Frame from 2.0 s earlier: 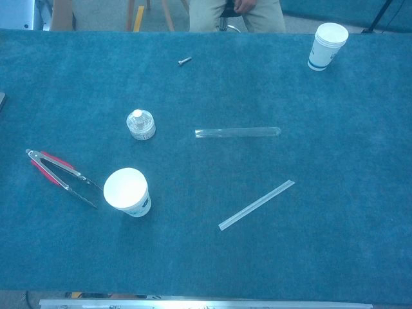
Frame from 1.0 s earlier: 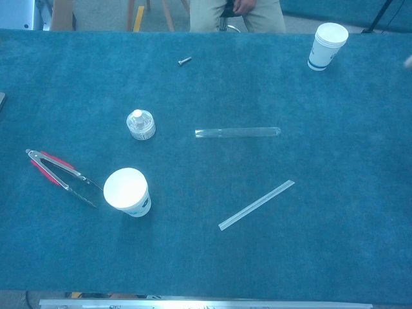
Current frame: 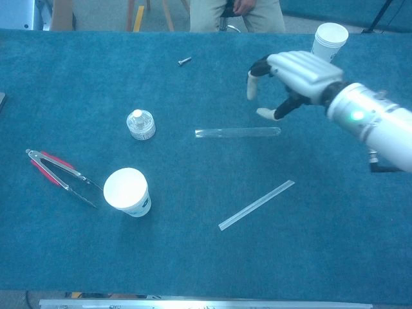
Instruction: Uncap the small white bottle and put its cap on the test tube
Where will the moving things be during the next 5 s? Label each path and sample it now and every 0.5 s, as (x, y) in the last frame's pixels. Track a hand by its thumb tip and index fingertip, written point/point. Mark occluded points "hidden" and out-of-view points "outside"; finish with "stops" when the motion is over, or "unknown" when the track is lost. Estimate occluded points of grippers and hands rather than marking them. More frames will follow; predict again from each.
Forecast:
clear glass test tube: (238, 133) (238, 133) (238, 133) (237, 134) (235, 135) (235, 132) (244, 105) (270, 64) (301, 43) (315, 43) (321, 47)
left robot hand: outside outside outside outside outside outside outside (42, 99)/(66, 74) (85, 103)/(104, 87) (111, 106)/(123, 94) (124, 106)/(132, 95)
right robot hand: (258, 111)/(251, 98) (232, 126)/(225, 115) (238, 131)/(231, 121) (237, 137)/(231, 127) (234, 140)/(228, 131) (233, 138)/(227, 129) (240, 112)/(235, 101) (270, 71)/(266, 58) (301, 51)/(298, 37) (315, 53)/(311, 39) (321, 56)/(317, 43)

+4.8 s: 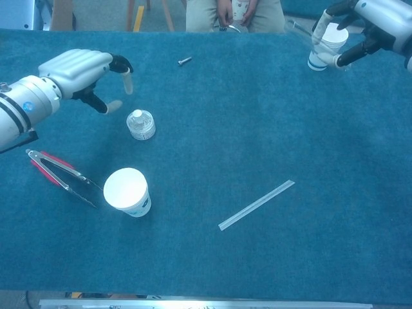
clear glass test tube: (318, 46) (325, 49) (331, 50) (333, 50) (334, 50) (334, 50) (335, 49) (334, 50) (332, 53) (316, 59) (274, 67)
small white cap: (138, 116) (138, 116) (138, 116) (138, 116) (138, 116) (138, 116) (138, 116) (138, 116) (137, 111) (127, 92) (105, 54)
left robot hand: (120, 103)/(129, 93) (129, 110)/(136, 99) (135, 116)/(142, 104) (137, 120)/(145, 109) (138, 121)/(146, 113) (136, 120)/(143, 112) (136, 119)/(143, 114) (136, 120)/(142, 113) (135, 114)/(141, 107) (127, 95)/(132, 87) (104, 58)/(110, 48)
right robot hand: (319, 55)/(315, 42) (325, 58)/(321, 44) (331, 59)/(326, 46) (333, 59)/(329, 45) (335, 59)/(330, 46) (334, 59)/(330, 46) (335, 58)/(331, 45) (335, 59)/(331, 46) (333, 62)/(328, 48) (317, 67)/(313, 54) (275, 76)/(271, 64)

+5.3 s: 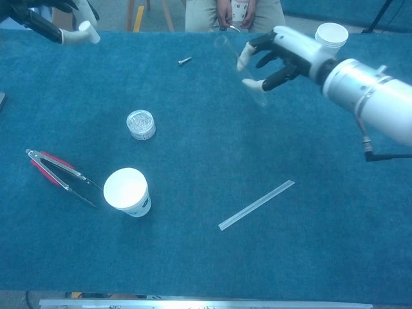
clear glass test tube: (241, 71) (206, 77) (196, 75) (185, 77) (170, 76) (160, 75) (158, 76) (157, 78) stops
small white cap: (89, 32) (81, 14) (91, 15) (105, 21) (114, 27) (120, 31) (123, 34) (124, 35) (124, 36) (126, 38) (127, 40)
left robot hand: (89, 35)/(95, 25) (80, 16)/(87, 6) (89, 17)/(96, 7) (103, 23)/(109, 12) (113, 29)/(119, 18) (119, 33)/(125, 24) (122, 36)/(128, 27) (123, 38)/(129, 29) (123, 38)/(129, 29) (125, 40)/(131, 30) (127, 42)/(132, 32)
right robot hand: (244, 81)/(239, 69) (208, 86)/(205, 74) (198, 85)/(195, 73) (187, 86)/(184, 75) (172, 84)/(170, 74) (162, 84)/(160, 74) (159, 85)/(157, 74) (158, 87)/(157, 76) stops

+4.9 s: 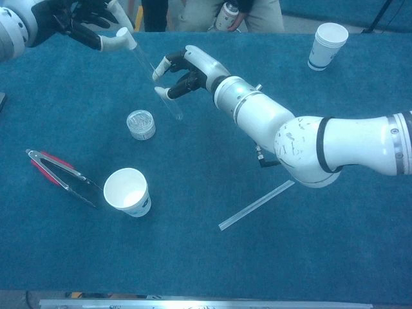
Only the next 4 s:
clear glass test tube: (154, 80) (153, 78) (159, 80) (175, 90) (203, 112) (214, 128) (217, 139) stops
small white cap: (127, 39) (128, 43) (127, 52) (132, 78) (163, 126) (175, 146) (179, 162) stops
left robot hand: (126, 41)/(132, 31) (129, 45)/(134, 36) (123, 50)/(132, 35) (105, 54)/(121, 25) (78, 49)/(94, 17) (70, 46)/(84, 13) (65, 44)/(80, 10) (48, 47)/(61, 11) (15, 59)/(26, 20)
right robot hand: (156, 88)/(154, 79) (155, 86)/(154, 77) (160, 87)/(159, 78) (177, 95)/(175, 86) (207, 116)/(204, 107) (216, 133)/(212, 125) (219, 141)/(211, 130) (244, 118)/(226, 89) (304, 79)/(290, 46)

